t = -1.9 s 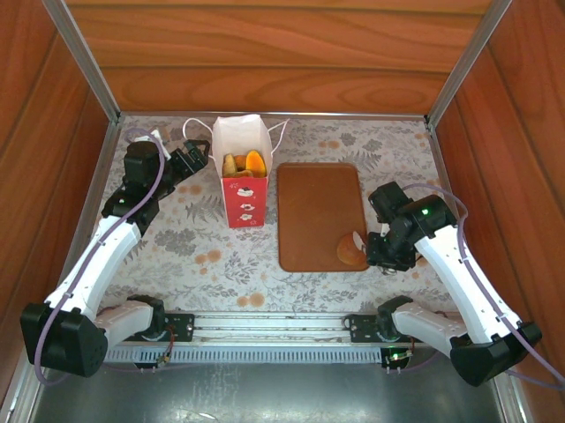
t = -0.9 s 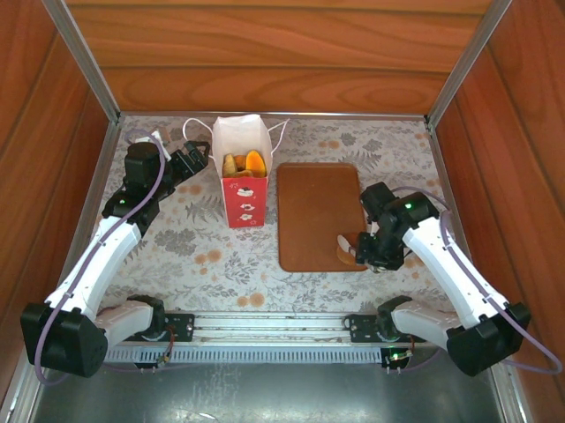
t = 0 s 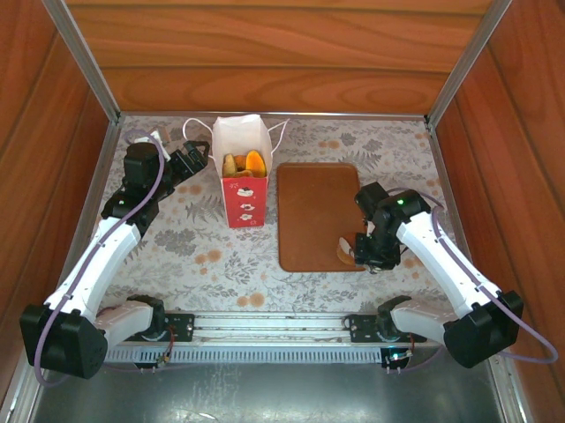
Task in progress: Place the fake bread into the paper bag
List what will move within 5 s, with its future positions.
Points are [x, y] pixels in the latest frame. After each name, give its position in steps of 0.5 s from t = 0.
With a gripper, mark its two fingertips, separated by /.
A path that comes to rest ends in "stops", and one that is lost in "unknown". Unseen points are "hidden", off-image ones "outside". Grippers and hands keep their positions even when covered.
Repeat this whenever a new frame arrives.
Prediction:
round brown bread bun: [351, 249] [350, 241] [348, 198] [344, 156] [321, 120] [292, 118] [266, 133] [256, 151] [256, 166] [256, 171] [256, 171]
metal tongs with white tips: [360, 251] [361, 244] [364, 214] [363, 180] [345, 148] [319, 143] [294, 152] [280, 161] [277, 165] [289, 161] [328, 183]
robot's left gripper: [184, 158]/[207, 144] [182, 159]/[205, 146] [173, 154]/[197, 141] [180, 157]/[201, 145] [197, 160]/[218, 148] [205, 157]/[223, 148] [209, 157]/[221, 151] [211, 157]/[220, 153] [211, 157]/[220, 153] [207, 155]/[220, 150] [178, 153]/[200, 145]
robot's right gripper: [357, 265]/[374, 268] [359, 258]/[373, 260] [363, 226]/[376, 228] [363, 196]/[376, 197] [351, 164]/[364, 162] [333, 151]/[346, 147] [298, 166]/[309, 160] [288, 179]/[300, 172] [284, 180]/[300, 171] [294, 170]/[311, 162] [339, 189]/[357, 185]

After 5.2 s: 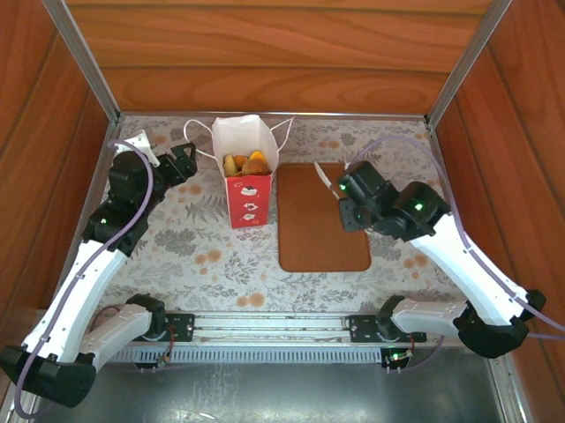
metal tongs with white tips: [344, 191] [337, 213] [333, 223] [331, 225] [329, 237] [328, 250] [330, 255] stops
robot's left gripper: [167, 155]/[192, 145] [166, 157]/[191, 146] [168, 157]/[193, 146] [168, 157]/[193, 146] [168, 157]/[193, 146] [168, 157]/[193, 146] [168, 157]/[193, 146] [169, 157]/[194, 146] [163, 161]/[189, 150] [124, 189]/[156, 173] [122, 209]/[155, 195]
robot's right gripper: [344, 209]/[362, 205] [333, 238]/[350, 235] [328, 244]/[345, 242] [326, 243]/[343, 243] [325, 253]/[342, 253] [324, 267]/[343, 267] [321, 273]/[344, 274] [322, 267]/[348, 267] [334, 215]/[369, 216] [366, 176]/[402, 181] [388, 191]/[419, 202]

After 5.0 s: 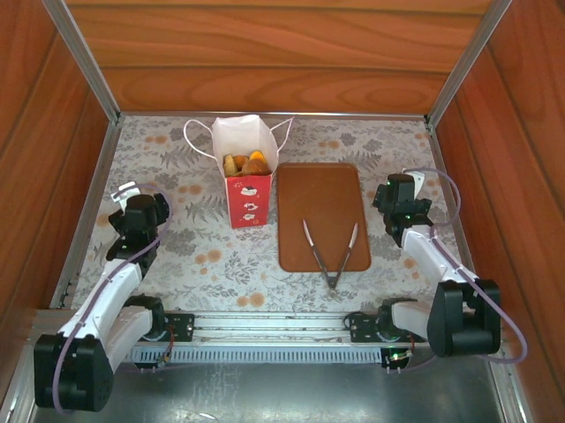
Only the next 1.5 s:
robot's left gripper: [123, 209]/[155, 196] [127, 212]/[159, 201] [138, 193]/[170, 188] [140, 190]/[172, 186]
robot's right gripper: [388, 191]/[419, 202] [373, 187]/[402, 195] [366, 185]/[395, 190] [366, 184]/[395, 189]

